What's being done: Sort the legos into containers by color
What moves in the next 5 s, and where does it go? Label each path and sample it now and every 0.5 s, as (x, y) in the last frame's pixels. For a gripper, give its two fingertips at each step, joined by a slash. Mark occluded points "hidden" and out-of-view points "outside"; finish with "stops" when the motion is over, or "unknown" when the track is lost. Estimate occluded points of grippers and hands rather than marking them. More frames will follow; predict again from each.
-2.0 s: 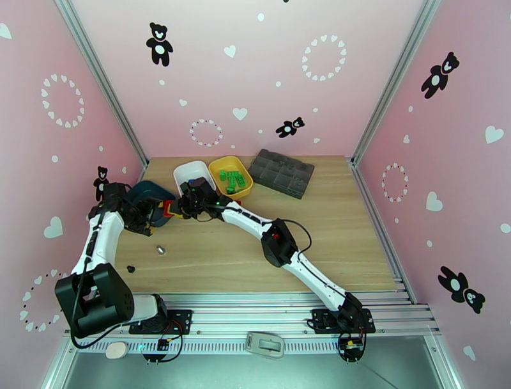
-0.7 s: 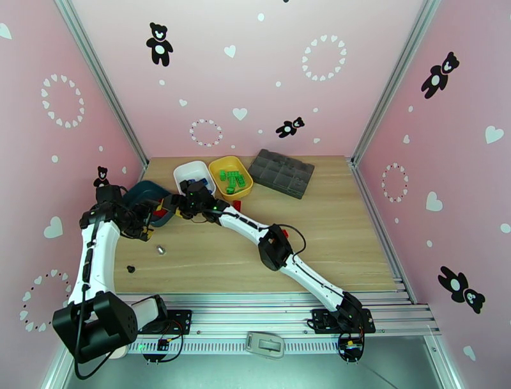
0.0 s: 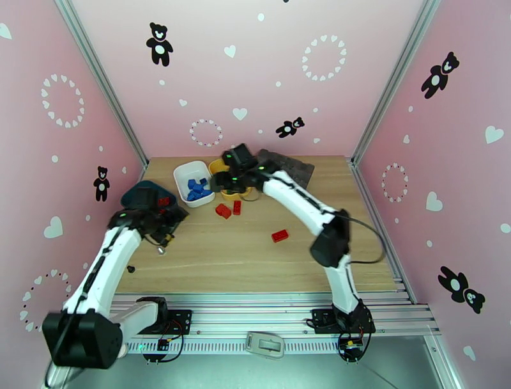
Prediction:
red lego brick: (279, 236) (279, 236) (279, 236) (279, 236) (279, 236) hidden (158, 207) (156, 209) (152, 211) (148, 214) (148, 214)
left gripper: (177, 218)/(168, 241) (252, 216)/(236, 221) (285, 231)/(272, 232) (283, 239)/(275, 231) (281, 239)/(277, 232) (238, 216)/(232, 210) (180, 207)/(175, 202) (175, 209)/(169, 204) (206, 208)/(197, 205) (236, 206)/(225, 206) (243, 208)/(231, 208)
right gripper: (224, 187)/(226, 194) (302, 211)/(307, 219) (331, 239)/(335, 247) (335, 247)/(338, 256) (334, 247)/(336, 256) (296, 229)/(298, 238) (255, 217)/(256, 225) (252, 218)/(253, 225) (268, 220)/(269, 228) (284, 223)/(286, 231) (291, 225)/(293, 233)

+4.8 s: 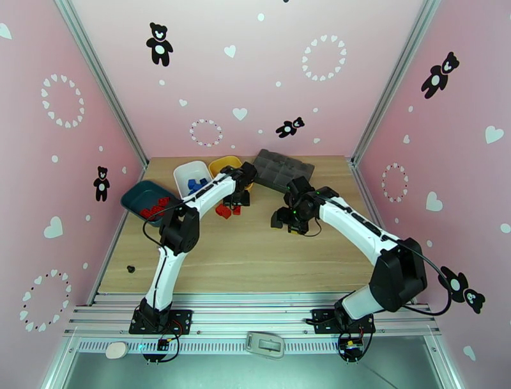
red lego brick: (237, 207) (237, 207) (238, 209) (240, 214) hidden (175, 205) (169, 207) (162, 209) (157, 211) hidden hidden
left gripper: (243, 207)/(231, 207) (244, 210)/(231, 210) (243, 210)/(234, 210) (241, 215)/(232, 215) (214, 213)/(205, 212) (176, 207)/(168, 205) (171, 207)/(162, 207) (165, 208)/(155, 210) (184, 207)/(174, 211) (211, 212)/(200, 216) (229, 213)/(217, 218)
right gripper: (291, 225)/(292, 233) (292, 226)/(294, 234) (292, 226)/(294, 234) (286, 224)/(287, 232) (256, 216)/(258, 224) (241, 215)/(243, 222) (245, 215)/(247, 222) (250, 216)/(251, 223) (258, 215)/(260, 222) (267, 217)/(269, 225) (274, 218)/(275, 226)

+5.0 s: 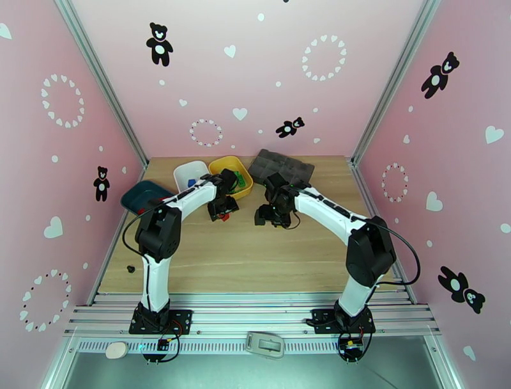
red lego brick: (224, 215) (224, 215) (224, 215) (214, 212) (175, 211) (160, 210) (160, 210) hidden hidden hidden hidden
left gripper: (229, 213)/(217, 218) (229, 213)/(218, 218) (228, 214)/(220, 217) (217, 210)/(209, 213) (176, 207)/(168, 212) (153, 205)/(144, 212) (166, 204)/(155, 211) (200, 208)/(187, 214) (218, 210)/(204, 215) (221, 209)/(208, 214) (224, 208)/(212, 213)
right gripper: (274, 218)/(275, 226) (275, 218)/(276, 226) (273, 217)/(275, 225) (254, 212)/(256, 219) (231, 209)/(232, 216) (228, 215)/(230, 222) (241, 215)/(242, 222) (258, 217)/(260, 224) (268, 218)/(270, 225) (273, 218)/(274, 225) (277, 218)/(279, 226)

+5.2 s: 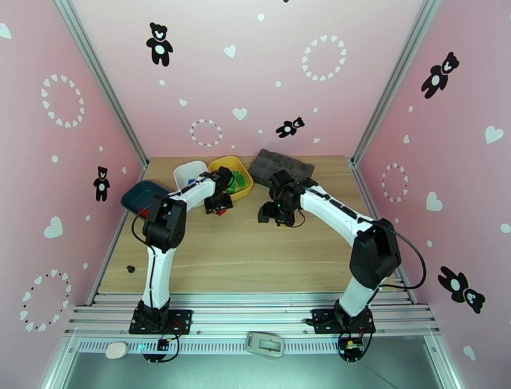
red lego brick: (221, 209) (220, 210) (210, 210) (168, 204) (157, 208) hidden hidden hidden hidden hidden hidden
left gripper: (225, 208)/(214, 212) (224, 209)/(215, 212) (214, 208)/(206, 211) (170, 202)/(162, 206) (157, 202)/(146, 209) (174, 200)/(160, 210) (170, 183)/(145, 194) (158, 162)/(121, 174) (168, 196)/(134, 207) (177, 203)/(149, 210) (180, 203)/(152, 209)
right gripper: (279, 218)/(280, 226) (278, 217)/(280, 225) (270, 214)/(271, 222) (241, 213)/(243, 220) (251, 219)/(253, 226) (271, 215)/(272, 222) (295, 199)/(310, 205) (319, 181)/(352, 186) (318, 204)/(348, 204) (313, 211)/(339, 211) (313, 211)/(338, 211)

